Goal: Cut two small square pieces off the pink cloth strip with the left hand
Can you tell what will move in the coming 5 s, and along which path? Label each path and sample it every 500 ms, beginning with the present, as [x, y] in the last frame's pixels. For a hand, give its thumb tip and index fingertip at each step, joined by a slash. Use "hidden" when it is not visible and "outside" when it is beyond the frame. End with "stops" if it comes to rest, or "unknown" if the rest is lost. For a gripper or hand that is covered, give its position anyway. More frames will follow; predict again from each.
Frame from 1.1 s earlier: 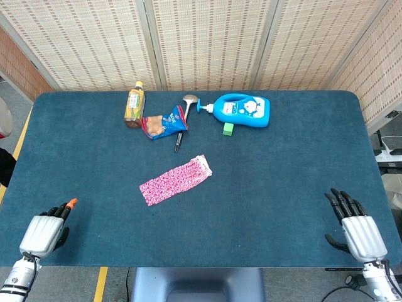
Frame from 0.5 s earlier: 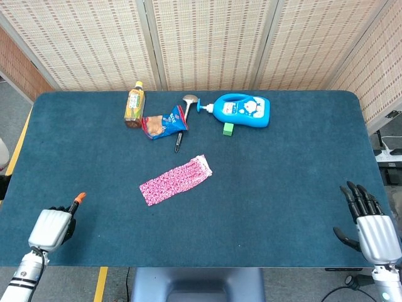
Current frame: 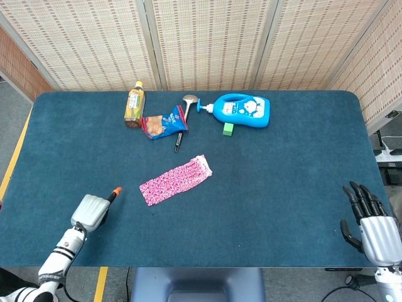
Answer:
pink patterned square piece: [150, 193] [150, 193] [150, 193] [151, 193] [151, 193] [144, 190] [126, 187] [113, 186] [108, 186] stops
left robot hand: [106, 211]/[120, 188] [121, 210]/[134, 190] [127, 210]/[140, 191] [126, 210]/[139, 191] [131, 211]/[144, 192] [129, 211]/[142, 191] [114, 209]/[124, 189] [110, 207]/[120, 186] [116, 204]/[129, 182] [139, 212]/[153, 192] [136, 213]/[150, 193]

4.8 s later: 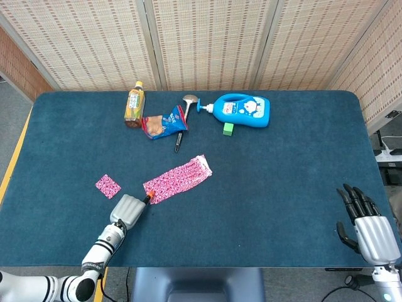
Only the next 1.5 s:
pink patterned square piece: [154, 191] [147, 193] [135, 204] [132, 206]
left robot hand: [139, 212]/[153, 192] [132, 215]/[145, 196] [119, 224]/[132, 206] [114, 226]/[126, 205]

